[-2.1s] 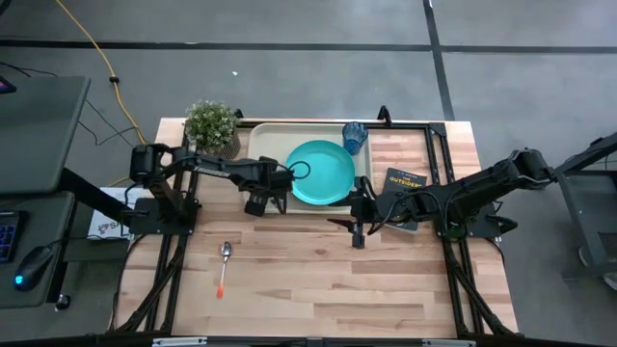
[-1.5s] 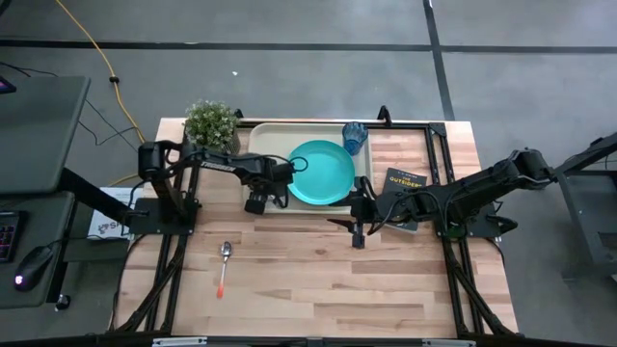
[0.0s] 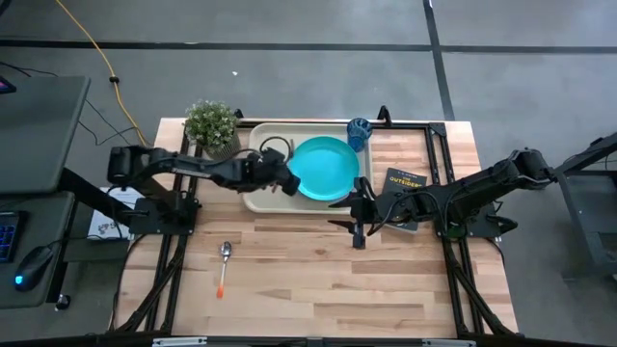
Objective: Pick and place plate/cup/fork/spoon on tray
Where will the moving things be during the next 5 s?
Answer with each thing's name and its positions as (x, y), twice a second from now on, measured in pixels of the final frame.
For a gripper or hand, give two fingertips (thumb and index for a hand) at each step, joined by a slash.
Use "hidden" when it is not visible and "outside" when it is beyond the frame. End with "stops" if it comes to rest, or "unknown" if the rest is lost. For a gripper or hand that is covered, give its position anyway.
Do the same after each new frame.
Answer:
robot's left gripper: (286, 169)/(286, 169) (283, 167)/(283, 167) (278, 168)/(281, 169) (277, 165)/(282, 167) (266, 155)/(272, 159) (260, 144)/(266, 149) (271, 213)/(271, 221) (249, 251)/(250, 257) (224, 253)/(226, 259) (220, 238)/(222, 245) (220, 242)/(222, 249)

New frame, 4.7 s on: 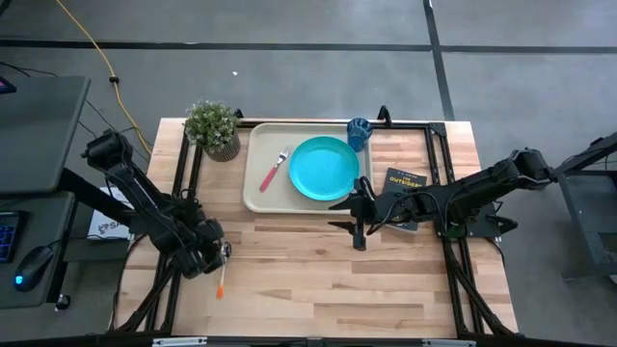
orange-handled spoon: (224, 269) (224, 269) (225, 272) (225, 277) (223, 277) (241, 262) (266, 208) (265, 177) (267, 179) stops
robot's left gripper: (220, 239)/(222, 245) (222, 241)/(224, 248) (228, 246)/(229, 252) (230, 253)/(232, 258) (232, 255)/(232, 255) (246, 248)/(246, 248) (261, 178)/(261, 178) (260, 150)/(260, 150) (265, 154)/(265, 154) (267, 161)/(267, 161) (270, 163)/(270, 163)

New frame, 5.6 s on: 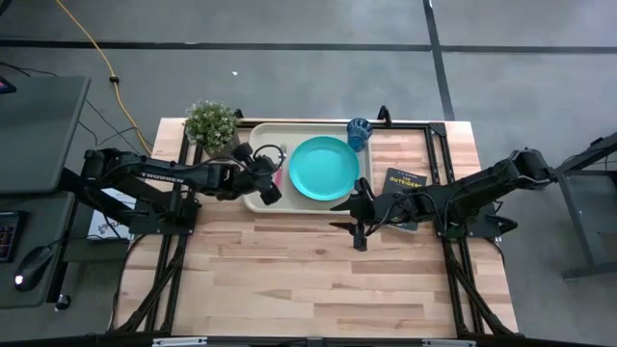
orange-handled spoon: (269, 181) (267, 178) (263, 166) (262, 155) (265, 151) (266, 154) (267, 156) (268, 160) (270, 168) stops
robot's left gripper: (274, 165)/(274, 165) (267, 160)/(267, 160) (259, 149)/(259, 149) (267, 147)/(267, 147) (272, 147)/(272, 147) (264, 167)/(264, 167) (263, 167)/(263, 167) (266, 179)/(266, 179) (268, 189)/(268, 189) (273, 187)/(273, 187) (282, 177)/(282, 177)

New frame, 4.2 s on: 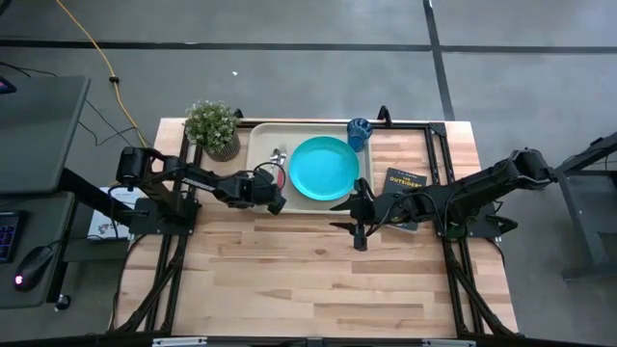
robot's left gripper: (268, 189)/(268, 189) (276, 184)/(276, 184) (286, 194)/(286, 194) (255, 220)/(255, 220) (247, 207)/(247, 207) (249, 197)/(249, 197) (245, 197)/(245, 197) stops
robot's right gripper: (330, 223)/(331, 210) (330, 223)/(331, 210) (330, 223)/(331, 210) (338, 212)/(340, 199) (355, 205)/(357, 193) (357, 205)/(360, 193) (364, 210)/(366, 197) (388, 207)/(393, 195) (381, 223)/(380, 211) (393, 207)/(392, 195) (397, 211)/(394, 199)

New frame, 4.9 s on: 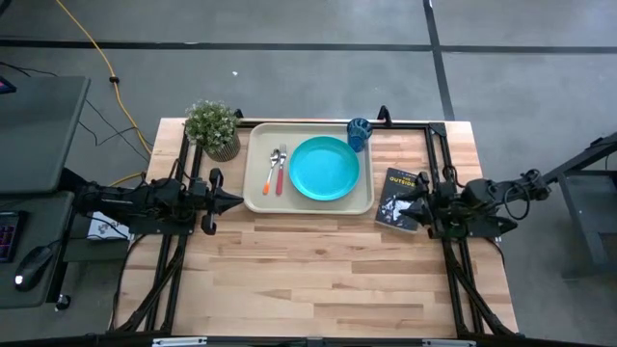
robot's right gripper: (399, 209)/(396, 198) (392, 220)/(389, 209) (391, 220)/(389, 208) (392, 219)/(389, 208) (388, 202)/(388, 191) stops

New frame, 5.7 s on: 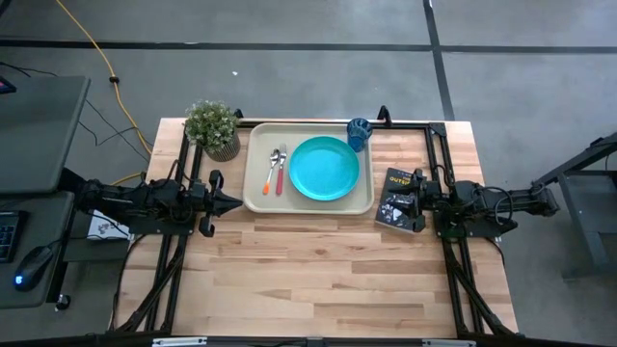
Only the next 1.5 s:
hand on the right: outside (38, 324)/(32, 319) (46, 316)/(42, 310) (58, 305)/(56, 297)

